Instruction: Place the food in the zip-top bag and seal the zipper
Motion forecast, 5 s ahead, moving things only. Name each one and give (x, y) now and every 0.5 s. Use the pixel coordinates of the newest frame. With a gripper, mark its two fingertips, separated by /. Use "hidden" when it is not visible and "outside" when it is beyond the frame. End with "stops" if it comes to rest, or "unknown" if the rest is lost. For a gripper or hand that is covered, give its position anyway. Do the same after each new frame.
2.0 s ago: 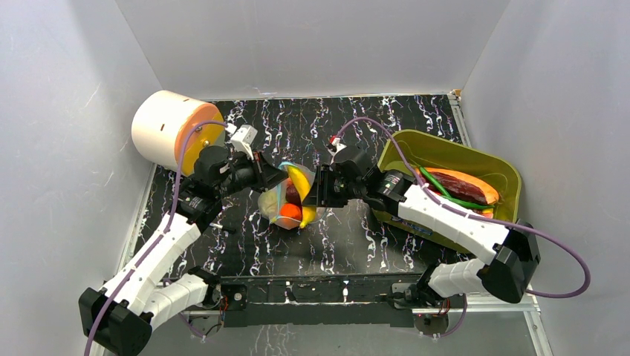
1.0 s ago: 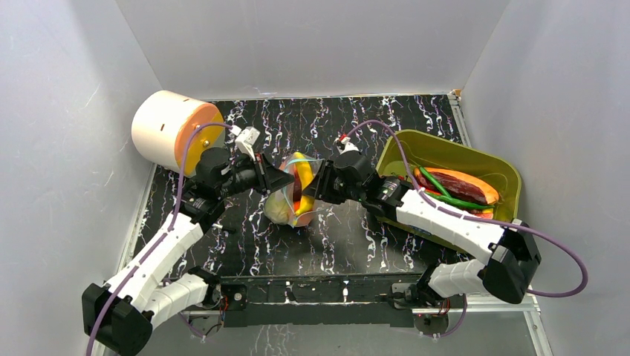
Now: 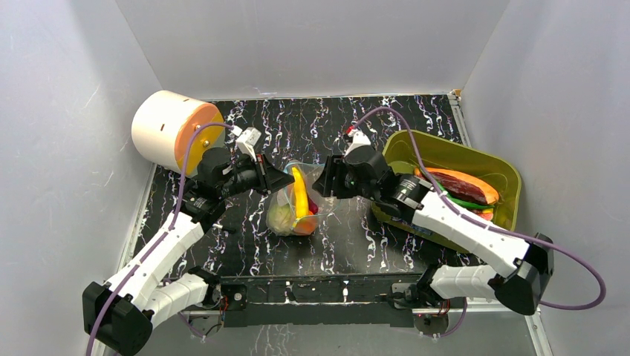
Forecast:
clear zip-top bag with blue zipper: (295, 201) (295, 201) (297, 195) (297, 195) (296, 195) (290, 200) (285, 206) (285, 208) stops
yellow banana: (300, 194) (300, 196) (297, 192) (296, 194) (295, 197) (289, 202) (286, 208) (286, 211) (285, 214) stops
small orange fruit: (303, 219) (300, 220) (298, 214) (298, 213) (298, 213) (289, 217) (282, 221) (281, 223) (279, 225) stops
pale green cabbage: (282, 217) (280, 216) (281, 204) (283, 202) (284, 201) (276, 205) stops
purple sweet potato: (309, 203) (307, 203) (305, 199) (304, 197) (304, 196) (298, 201) (294, 208) (294, 211) (293, 214) stops
orange-pink peach: hidden (296, 191) (303, 181) (303, 180) (302, 179) (299, 183) (297, 188) stops
left gripper: (294, 178)/(293, 181) (292, 175)/(291, 178) (288, 170)/(287, 173) (286, 172)/(285, 175) (284, 174)/(283, 177) (282, 179)/(281, 182) (281, 184)/(280, 187) (280, 187)/(279, 190) (278, 189)/(277, 192) stops
right gripper: (313, 187)/(327, 162) (323, 190)/(332, 166) (323, 180)/(330, 171) (317, 181)/(326, 170) (312, 182)/(323, 169) (325, 181)/(332, 157) (364, 168)/(369, 146) (392, 161)/(399, 151) (400, 170)/(409, 167) (408, 179)/(419, 181) (411, 178)/(420, 179)

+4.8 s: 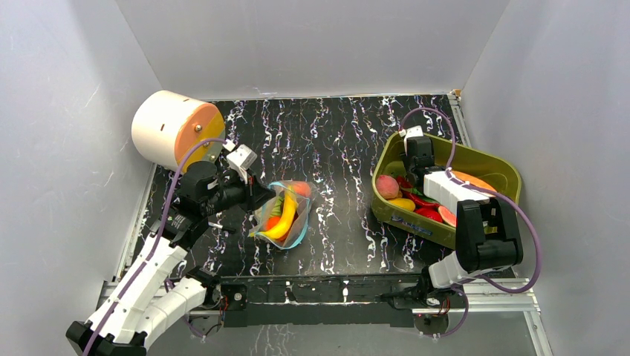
clear zip-top bag with blue zipper: (283, 212) (283, 212) (284, 213) (285, 214) (286, 206) (291, 199) (299, 198) (302, 201) (303, 203) stops
yellow banana: (283, 216) (283, 216) (284, 218) (285, 219) (289, 211) (296, 203) (302, 204) (305, 207) (306, 208) (308, 206) (317, 202)
long green chili pepper: hidden hidden hidden hidden hidden (411, 139) (385, 155) (354, 189) (311, 212) (290, 217) (299, 217)
small orange fruit: (277, 226) (277, 226) (277, 226) (277, 226) (280, 222) (285, 216) (291, 214) (293, 217) (295, 221) (296, 224) hidden
pale green cabbage: (274, 208) (274, 208) (274, 209) (274, 210) (272, 206) (275, 203) (288, 199) (292, 200) (293, 201) (291, 204) (291, 207)
purple sweet potato: (291, 216) (291, 216) (292, 217) (293, 218) (293, 209) (293, 198) (302, 199) (305, 202) hidden hidden hidden
orange-pink peach: (299, 190) (300, 191) (301, 192) (302, 193) (300, 188) (298, 183) (314, 185) (321, 187) (323, 189) (320, 189) (317, 186)
left gripper: (276, 192)/(275, 195) (276, 192)/(275, 195) (276, 193)/(275, 196) (279, 191)/(278, 194) (282, 180)/(281, 183) (288, 172)/(287, 175) (293, 171)/(292, 174) (297, 173)/(296, 176) (299, 176)/(298, 179) (300, 181)/(299, 184) (300, 180)/(298, 184)
right gripper: (410, 180)/(419, 181) (413, 176)/(421, 176) (417, 166)/(424, 166) (421, 154)/(428, 153) (420, 141)/(426, 138) (399, 130)/(403, 125) (364, 151)/(366, 145) (330, 195)/(330, 190) (295, 222)/(293, 217) (283, 228)/(280, 223) (292, 227)/(289, 222)

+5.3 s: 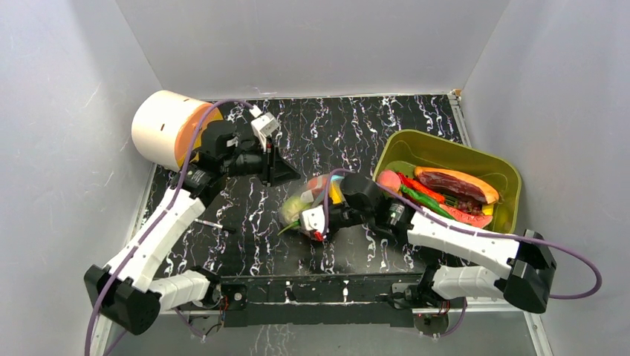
long green chili pepper: (306, 215) (315, 205) (322, 198) (326, 198) (329, 197) (327, 200) (324, 205) (320, 208) (317, 207) (314, 207) (311, 207)
small orange fruit: hidden (318, 225) (318, 225) (318, 225) (319, 225) (316, 224) (312, 221) (309, 218) (308, 216) (308, 213) (307, 211)
pale green cabbage: (294, 209) (297, 211) (299, 211) (301, 209) (304, 208) (301, 206) (298, 204) (294, 202) (294, 200) stops
left gripper: (301, 174)/(298, 179) (289, 194)/(291, 205) (288, 203)/(292, 217) (297, 204)/(300, 220) (306, 205)/(309, 223) (306, 207)/(308, 221) (303, 209)/(304, 219) (300, 211)/(300, 216) stops
right gripper: (298, 225)/(295, 220) (306, 209)/(305, 204) (310, 198)/(311, 194) (313, 198)/(314, 193) (316, 197)/(318, 192) (315, 200)/(316, 195) (313, 205)/(313, 200) (309, 209)/(309, 204) stops

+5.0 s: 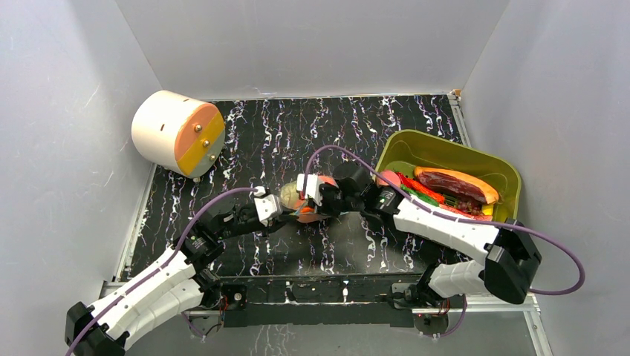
right gripper: (306, 209)/(305, 202) (336, 222)/(326, 206) (341, 231)/(330, 211) (328, 226)/(321, 211) (315, 214)/(312, 208) (313, 213)/(312, 208) (311, 216)/(310, 212) (304, 219)/(303, 214) (300, 220)/(299, 215) (301, 218)/(300, 214) (307, 219)/(306, 215)

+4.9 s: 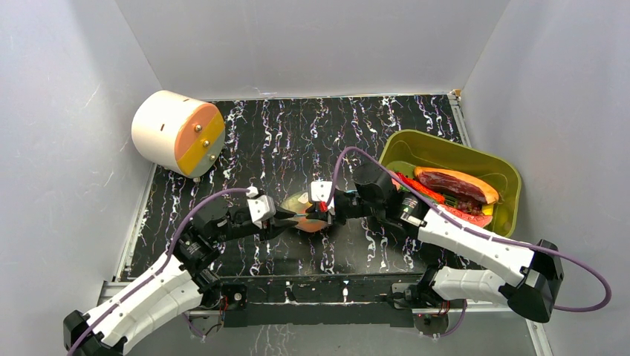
clear zip-top bag with blue zipper: (312, 209) (312, 210) (312, 214) (313, 217) (313, 217) (311, 216) (305, 218) (301, 222) (301, 224) (304, 227) (307, 230)
yellow banana: (316, 208) (316, 208) (315, 209) (313, 211) (313, 211) (312, 209) (307, 211) (305, 212) (306, 215) (310, 220) (316, 223)
long green chili pepper: (314, 217) (314, 218) (314, 221) (315, 226) (315, 224) (313, 222) (305, 219) (301, 220) (302, 222) (306, 227) (309, 229)
small orange fruit: (310, 221) (310, 222) (308, 226) (310, 230) (309, 229) (306, 228) (298, 228) (290, 231) (288, 234) (289, 237) (291, 238)
pale green cabbage: (296, 207) (296, 207) (295, 211) (297, 213) (297, 213) (296, 211) (289, 216) (282, 220) (281, 223) (281, 227) (284, 229)
purple sweet potato: hidden hidden (325, 224) (327, 227) (328, 226) (325, 225) (319, 227) (313, 230) (310, 234) (310, 239) (314, 241)
orange-pink peach: hidden hidden hidden hidden hidden hidden (320, 222) (318, 225) (319, 229) (323, 234) (329, 238)
left gripper: (296, 213)/(298, 222) (301, 215)/(302, 219) (293, 214)/(293, 218) (297, 209)/(299, 221) (299, 209)/(301, 223) (298, 211)/(299, 217) (288, 207)/(288, 211) (277, 206)/(276, 209) (271, 205)/(270, 208) (268, 207)/(267, 210) (266, 210)/(266, 216)
right gripper: (307, 218)/(306, 214) (305, 219)/(304, 215) (311, 216)/(310, 212) (309, 217)/(308, 213) (307, 216)/(306, 213) (306, 215)/(305, 211) (310, 208)/(310, 204) (324, 204)/(324, 200) (337, 203)/(337, 199) (348, 204)/(348, 200) (354, 205)/(353, 199)

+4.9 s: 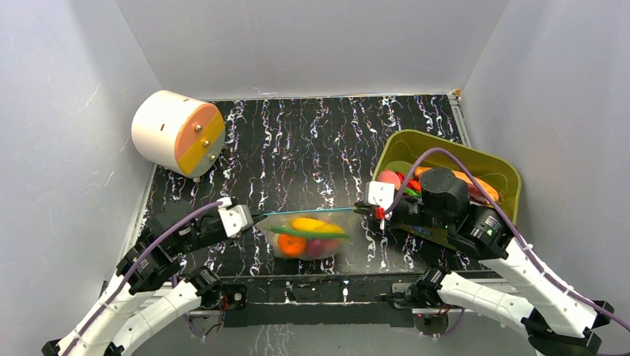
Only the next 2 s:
clear zip-top bag with blue zipper: (307, 233) (307, 220) (306, 206) (306, 201) (306, 201)
yellow banana: (316, 226) (318, 215) (319, 204) stops
long green chili pepper: (309, 233) (311, 218) (312, 204) (313, 198) (313, 198)
small orange fruit: (291, 244) (289, 222) (287, 199) (286, 190) (286, 190)
pale green cabbage: (283, 231) (285, 224) (287, 217) stops
purple sweet potato: (314, 246) (314, 226) (315, 206) (315, 198) (315, 198)
orange-pink peach: (330, 240) (326, 232) (322, 224) stops
left gripper: (266, 214)/(266, 217) (267, 197)/(267, 213) (269, 180)/(267, 208) (264, 168)/(267, 202) (252, 160)/(260, 194)
right gripper: (355, 210)/(355, 206) (352, 191)/(347, 180) (348, 171)/(338, 154) (349, 166)/(338, 148) (368, 174)/(354, 151)

